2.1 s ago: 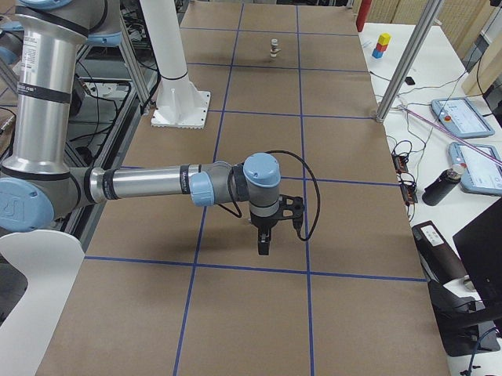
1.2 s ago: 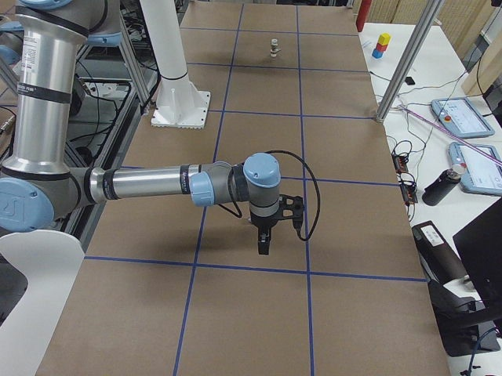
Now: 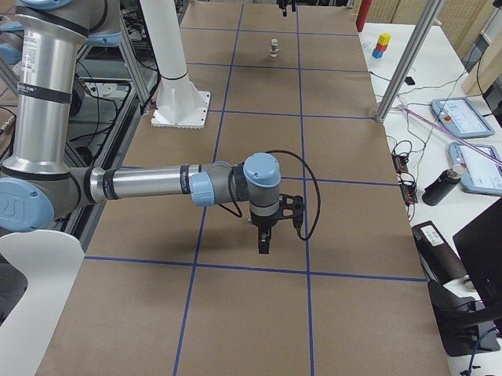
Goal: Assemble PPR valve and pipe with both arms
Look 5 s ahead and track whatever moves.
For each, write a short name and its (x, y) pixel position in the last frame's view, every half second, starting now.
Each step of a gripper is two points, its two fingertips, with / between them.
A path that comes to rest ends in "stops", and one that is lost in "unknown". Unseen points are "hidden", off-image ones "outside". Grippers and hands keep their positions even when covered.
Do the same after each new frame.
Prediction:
white PPR valve: (275, 48) (275, 48) (275, 48) (275, 48) (275, 48) (274, 47) (274, 47) (273, 58) (272, 74) (271, 90) (271, 100)
robot's left gripper: (292, 16)/(284, 21) (283, 32)/(274, 37) (278, 40)/(269, 46) (276, 44)/(267, 50) (277, 47)/(268, 53) (276, 49)/(270, 54) (275, 49)/(270, 52) (279, 52)/(277, 55) (280, 65)/(279, 68) (271, 87)/(270, 91) (271, 102)/(271, 107)

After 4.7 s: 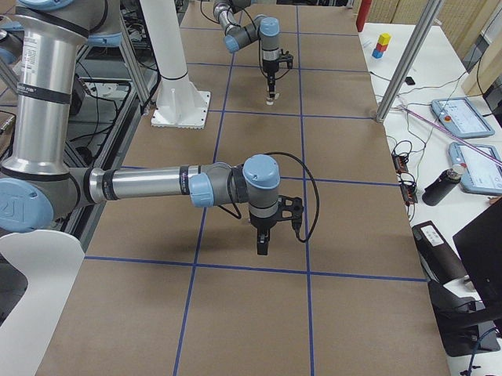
white PPR valve: (271, 96) (271, 102) (271, 107) stops
robot's left gripper: (271, 95)/(270, 100) (271, 104)/(271, 109) (271, 106)/(272, 111) (271, 106)/(271, 111) (273, 100)/(272, 109) (278, 77)/(274, 86) (287, 40)/(278, 48) (294, 20)/(285, 29) (294, 12)/(287, 22) stops
robot's right gripper: (266, 226)/(264, 252) (266, 226)/(264, 252) (266, 226)/(264, 251) (266, 225)/(265, 251) (266, 225)/(265, 251) (267, 224)/(265, 250) (266, 211)/(268, 236) (261, 206)/(263, 229) (260, 205)/(260, 226) (258, 206)/(258, 225) (256, 210)/(256, 225)

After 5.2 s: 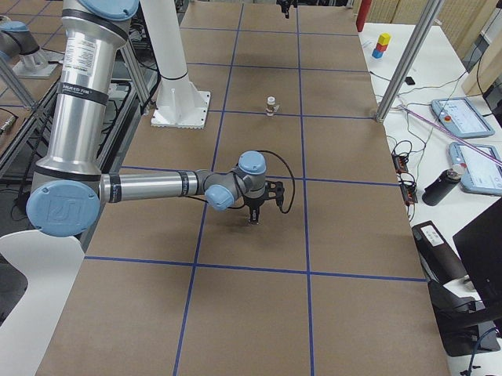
small metal pipe fitting: (253, 220) (264, 198) (275, 175) (279, 142) (275, 104) (274, 100) (272, 95) stops
robot's left gripper: (294, 12)/(286, 22) (293, 12)/(286, 22) (287, 8)/(280, 16) outside/(277, 1) stops
robot's right gripper: (256, 212)/(256, 223) (257, 210)/(257, 216) (272, 183)/(272, 189) (287, 129)/(285, 134) (278, 97)/(276, 101) (278, 84)/(276, 88) (276, 88)/(274, 90) (274, 90)/(272, 93) stops

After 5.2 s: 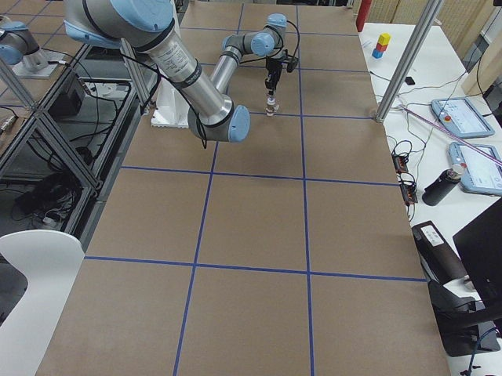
robot's right gripper: (273, 93)/(271, 95) (273, 94)/(270, 97) (272, 94)/(270, 97) (272, 95)/(270, 98) (272, 95)/(270, 98) (272, 94)/(270, 98) (273, 92)/(269, 99) (274, 91)/(269, 98) (287, 82)/(280, 93) (309, 103)/(305, 117) (316, 159)/(321, 178)

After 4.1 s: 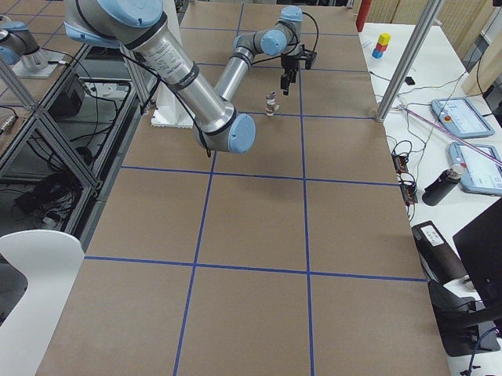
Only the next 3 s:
robot's right gripper: (292, 84)/(286, 96) (314, 115)/(313, 130) (311, 180)/(317, 200) (274, 240)/(276, 267) (252, 262)/(250, 291) stops

